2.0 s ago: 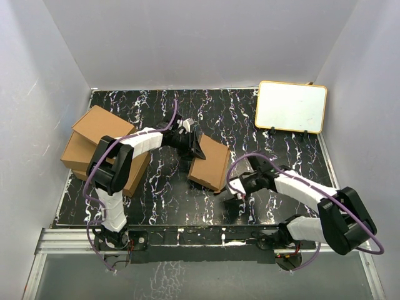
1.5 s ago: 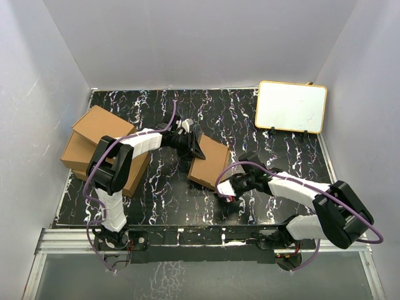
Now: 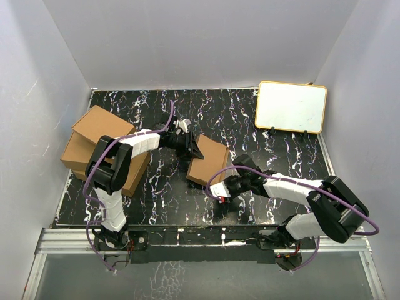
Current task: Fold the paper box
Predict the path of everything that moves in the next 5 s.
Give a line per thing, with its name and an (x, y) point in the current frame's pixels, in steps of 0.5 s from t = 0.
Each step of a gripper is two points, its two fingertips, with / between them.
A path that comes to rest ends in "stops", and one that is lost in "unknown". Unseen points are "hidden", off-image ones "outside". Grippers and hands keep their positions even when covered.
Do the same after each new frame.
robot's left gripper: (197, 160)/(202, 158) (196, 161)/(200, 158) (195, 162)/(198, 159) (194, 162)/(198, 160) (194, 162)/(198, 160) (194, 162)/(198, 160) (194, 163)/(197, 160) (193, 164)/(197, 161) stops

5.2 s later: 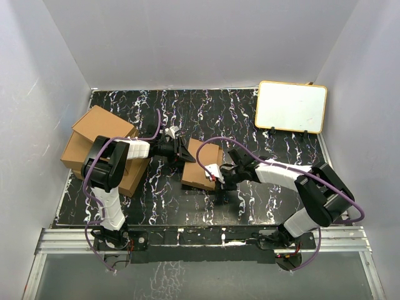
robot's left gripper: (192, 165)/(195, 162) (192, 165)/(195, 162) (192, 165)/(195, 162) (192, 165)/(195, 162) (191, 165)/(195, 162) (191, 165)/(195, 162) (191, 165)/(195, 162) (191, 164)/(195, 161) (191, 163)/(195, 160) (192, 160)/(196, 158) (191, 156)/(196, 155)
robot's right gripper: (216, 190)/(216, 189) (216, 190)/(216, 189) (216, 190)/(216, 189) (216, 190)/(216, 189) (216, 190)/(216, 189) (217, 189)/(217, 189) (217, 189)/(217, 188) (217, 189)/(217, 188) (216, 189)/(216, 188) (216, 188)/(216, 187) (234, 168)/(235, 162)

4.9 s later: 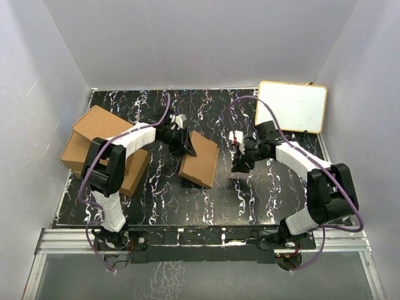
small brown cardboard box: (199, 159) (207, 157) (213, 159) (214, 161) (196, 159) (194, 159) (194, 159) (194, 159) (195, 159) (198, 157) (201, 155)
robot's left gripper: (190, 157)/(195, 155) (199, 152)/(205, 152) (210, 152)/(216, 155) (211, 153)/(217, 156) (182, 155)/(197, 154) (168, 128)/(187, 128) (163, 135)/(179, 135) (167, 167)/(183, 163) (171, 164)/(186, 159) (177, 164)/(190, 156) (187, 167)/(197, 158)
robot's right gripper: (231, 171)/(231, 165) (239, 164)/(241, 159) (250, 156)/(253, 151) (251, 156)/(254, 151) (252, 155)/(255, 150) (255, 158)/(263, 147) (246, 139)/(257, 129) (212, 157)/(221, 158) (207, 157)/(211, 159) (212, 156)/(214, 157) (215, 156)/(217, 158)

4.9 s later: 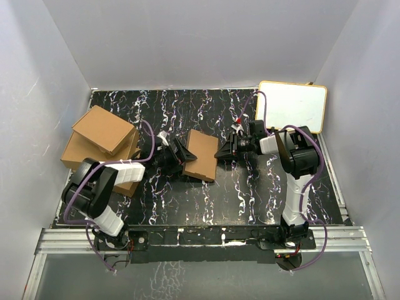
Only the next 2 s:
small brown cardboard box: (201, 156) (201, 151) (197, 150) (193, 153) (190, 156)
robot's left gripper: (185, 167)/(196, 157) (197, 159)/(200, 157) (183, 138)/(189, 138) (175, 152)/(190, 161) (187, 155)/(208, 164)
robot's right gripper: (215, 156)/(217, 158) (215, 154)/(219, 158) (245, 135)/(251, 136) (250, 139)/(257, 139) (253, 146)/(261, 142)

